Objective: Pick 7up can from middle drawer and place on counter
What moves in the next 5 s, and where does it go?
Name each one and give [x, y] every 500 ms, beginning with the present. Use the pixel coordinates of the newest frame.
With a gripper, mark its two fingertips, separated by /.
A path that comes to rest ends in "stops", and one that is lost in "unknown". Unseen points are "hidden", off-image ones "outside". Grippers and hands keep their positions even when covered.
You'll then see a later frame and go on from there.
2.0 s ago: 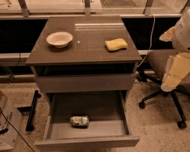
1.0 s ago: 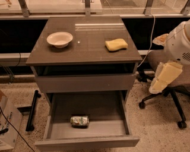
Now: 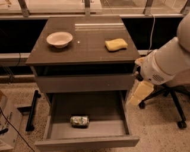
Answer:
robot gripper with yellow fingers: [131, 104]/[136, 62] [119, 112]/[127, 72] [115, 115]/[122, 77] [106, 118]/[113, 83] [98, 121]/[105, 88] [91, 124]/[97, 95] [85, 129]/[90, 102] [81, 132]/[86, 106] [78, 129]/[85, 106] [75, 130]/[82, 108] [74, 131]/[80, 111]

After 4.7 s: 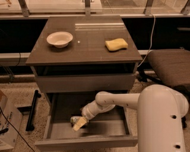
silver 7up can: [80, 121] [79, 122] [76, 124] [74, 129] [73, 127] [73, 124] [74, 129] [74, 126] [74, 126] [73, 128] [73, 129]
robot gripper with yellow fingers: [74, 130]/[81, 109] [74, 130]/[79, 113] [73, 128]/[76, 116] [75, 126]/[75, 121] [75, 124]/[74, 121] [75, 122]/[75, 115] [72, 124]/[77, 104] [69, 131]/[76, 106] [69, 133]/[76, 107] [69, 134]/[77, 109] [70, 134]/[78, 110]

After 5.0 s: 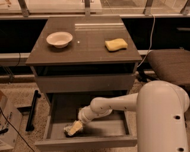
silver 7up can: [73, 129] [73, 129] [73, 129] [74, 125] [72, 125] [72, 125] [71, 123] [75, 107] [79, 88] [82, 71] [83, 64]
robot gripper with yellow fingers: [70, 134]/[78, 110] [71, 133]/[78, 113] [71, 132]/[78, 115] [71, 128]/[75, 118] [70, 128]/[73, 119] [70, 128]/[73, 119] [69, 126]/[72, 117] [73, 112]/[77, 101] [78, 92]/[81, 81] [80, 74]/[84, 63] [81, 68]/[85, 56]

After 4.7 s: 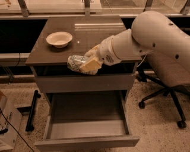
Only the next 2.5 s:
silver 7up can: [83, 65] [83, 64] [87, 56] [94, 45] [99, 41] [102, 41]
yellow sponge: [116, 45] [116, 45] [116, 45] [116, 45] [119, 43] [121, 42]
robot gripper with yellow fingers: [81, 68]/[85, 57] [81, 67]/[85, 56] [85, 59]/[89, 49] [91, 48]/[94, 39] [96, 44]/[99, 36] [99, 44]/[102, 37]

